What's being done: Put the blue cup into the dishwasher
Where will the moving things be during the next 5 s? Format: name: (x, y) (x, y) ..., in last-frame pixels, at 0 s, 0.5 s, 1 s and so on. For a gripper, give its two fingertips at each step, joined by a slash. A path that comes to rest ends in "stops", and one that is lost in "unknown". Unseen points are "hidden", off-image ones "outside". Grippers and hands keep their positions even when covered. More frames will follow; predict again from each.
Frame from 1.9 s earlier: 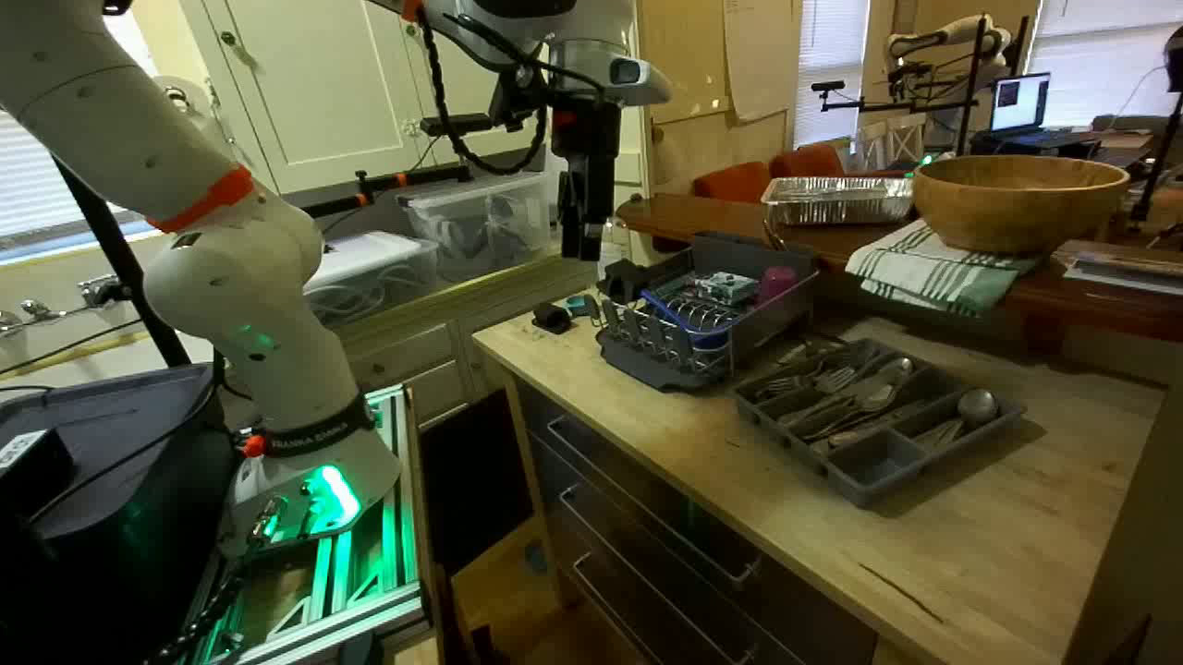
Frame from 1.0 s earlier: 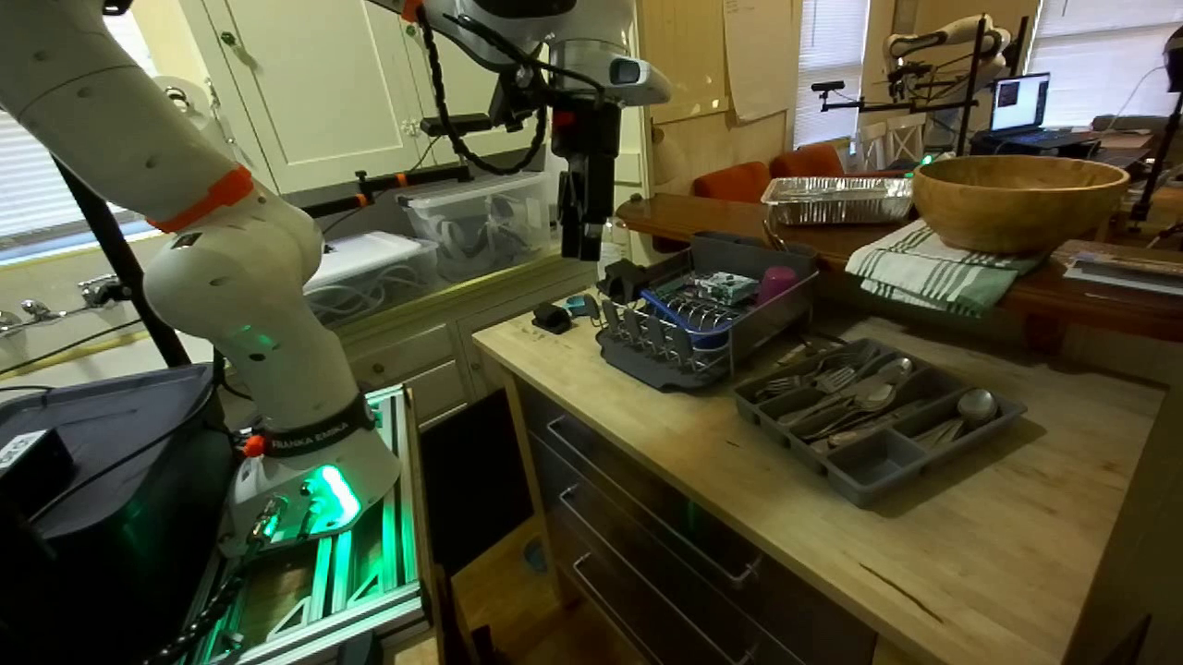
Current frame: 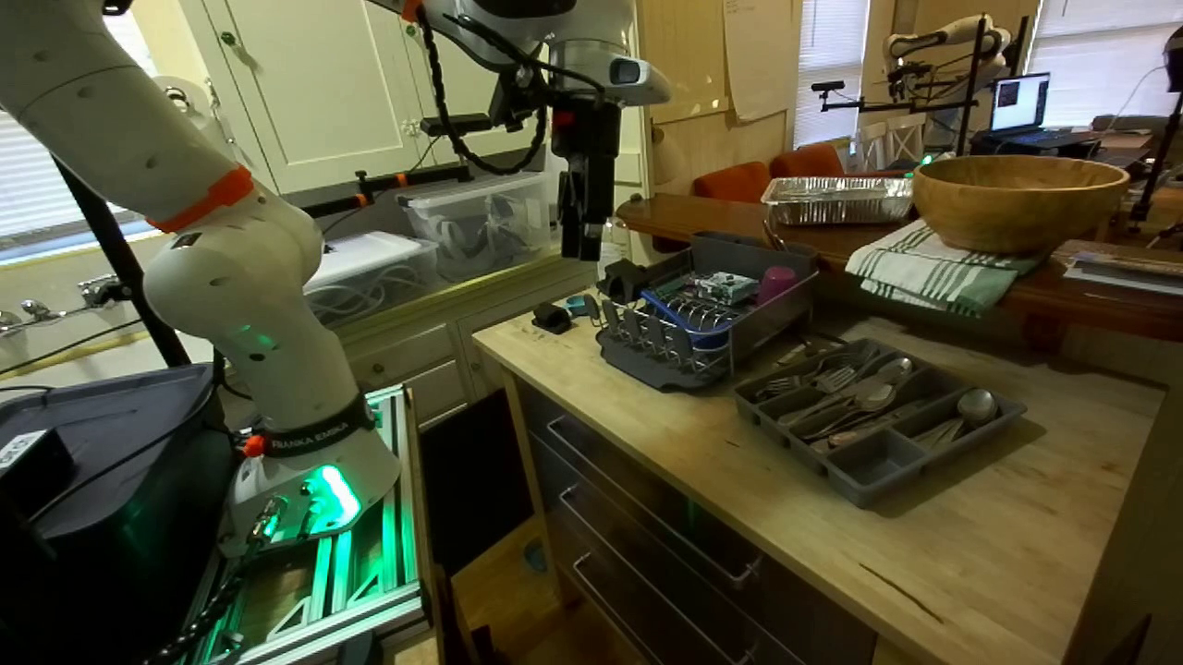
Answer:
gripper: (590, 261)/(571, 259) (591, 259)/(572, 258) (628, 205)/(605, 213) (648, 180)/(622, 193) (653, 176)/(628, 188) (668, 171)/(644, 182) (676, 172)/(652, 182) (682, 179)/(657, 183) (678, 198)/(648, 199) (678, 198)/(647, 200) (647, 218)/(622, 218)

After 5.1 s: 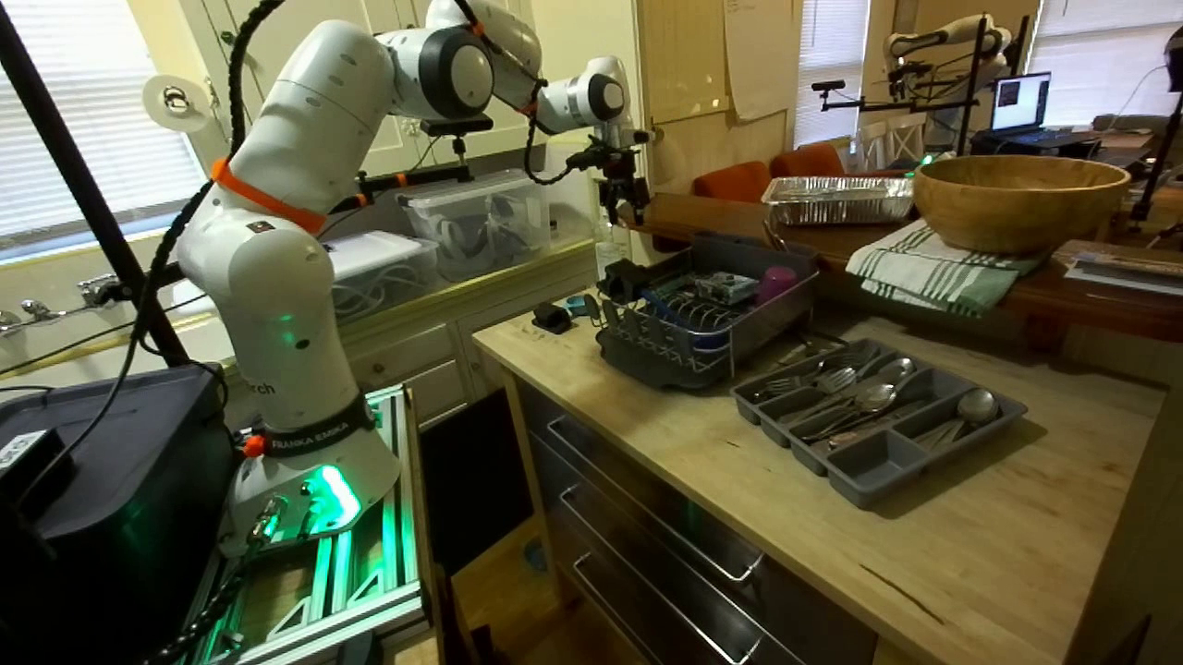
gripper: (641, 225)/(617, 225) (631, 228)/(614, 227) (638, 234)/(621, 235) (653, 246)/(627, 253) (655, 247)/(629, 254) (655, 256)/(629, 260) (655, 256)/(630, 260) (655, 256)/(630, 260) (661, 256)/(636, 260) (662, 267)/(637, 268) (662, 274)/(639, 274)

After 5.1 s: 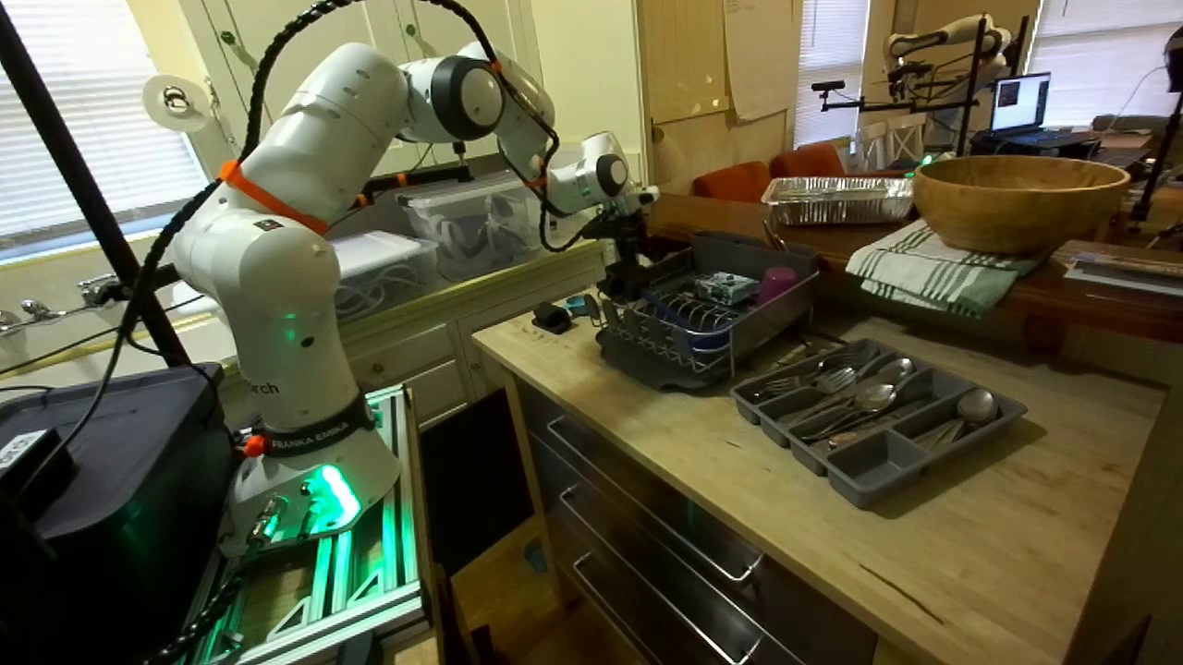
translucent blue-green cup: hidden hidden hidden hidden hidden hidden (619, 277) (588, 261) (556, 246) (541, 239) (530, 235)
gripper: (662, 274)/(640, 273) (664, 279)/(642, 277) (665, 286)/(644, 284) (667, 290)/(650, 288) (647, 289)/(630, 287) (635, 290)/(620, 290) (614, 277)/(599, 280) (579, 262)/(565, 267) (543, 238)/(533, 249) (512, 230)/(515, 241) (508, 232)/(513, 243)

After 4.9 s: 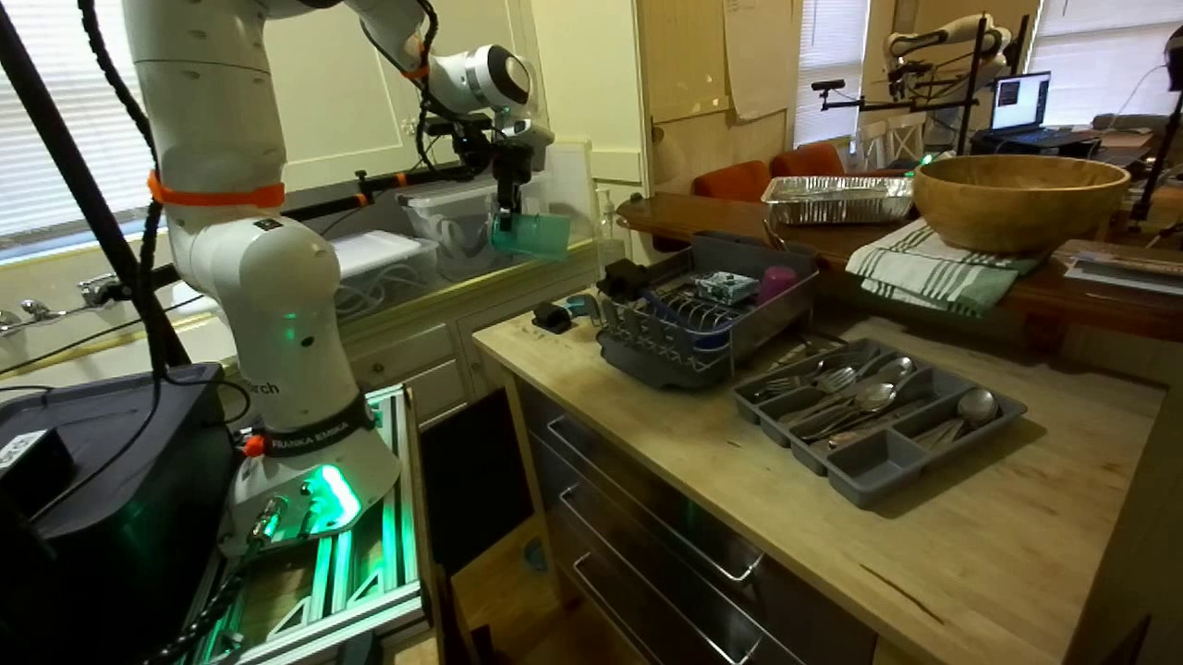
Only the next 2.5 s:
translucent blue-green cup: (530, 235) (531, 234) (534, 231) (553, 243) (560, 259) (570, 278)
gripper: (508, 232)/(513, 243) (509, 232)/(513, 243) (507, 227)/(518, 232) (518, 241)/(535, 234) (519, 257)/(541, 244) (525, 272)/(551, 253)

